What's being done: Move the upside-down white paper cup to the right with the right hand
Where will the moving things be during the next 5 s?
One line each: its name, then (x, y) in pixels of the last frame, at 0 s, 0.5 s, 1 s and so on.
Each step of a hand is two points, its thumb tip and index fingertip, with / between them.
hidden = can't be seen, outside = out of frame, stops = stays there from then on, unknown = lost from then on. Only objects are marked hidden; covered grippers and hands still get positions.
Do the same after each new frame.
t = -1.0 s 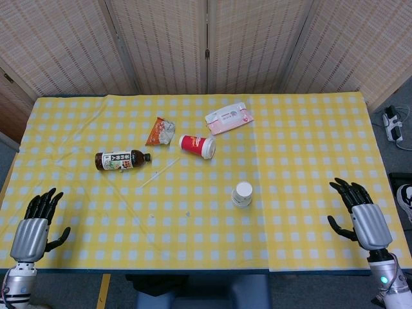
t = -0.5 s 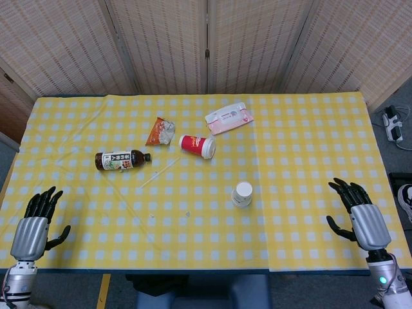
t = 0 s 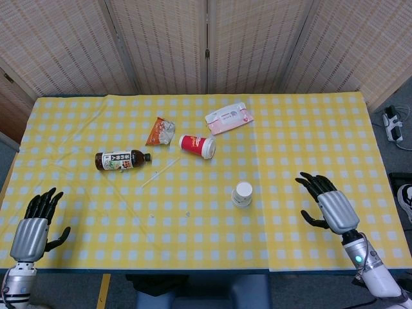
upside-down white paper cup: (242, 193) (242, 193) (242, 193) (242, 193) (242, 193) (242, 193) (241, 193) (252, 186) (274, 184) (267, 191) (264, 194)
left robot hand: (69, 227)/(62, 192) (63, 230)/(55, 195) (60, 232)/(51, 197) (60, 232)/(51, 197) (59, 232)/(50, 198) (59, 232)/(50, 198) (58, 232)/(50, 198) (60, 232)/(51, 197) (64, 231)/(57, 196) (61, 233)/(54, 197) (61, 233)/(54, 198)
right robot hand: (302, 211)/(295, 179) (267, 203)/(255, 175) (254, 201)/(242, 180) (250, 199)/(238, 178) (247, 200)/(236, 179) (247, 199)/(237, 180) (247, 198)/(238, 182) (260, 192)/(251, 174) (282, 191)/(275, 172) (274, 196)/(267, 179) (272, 199)/(264, 178)

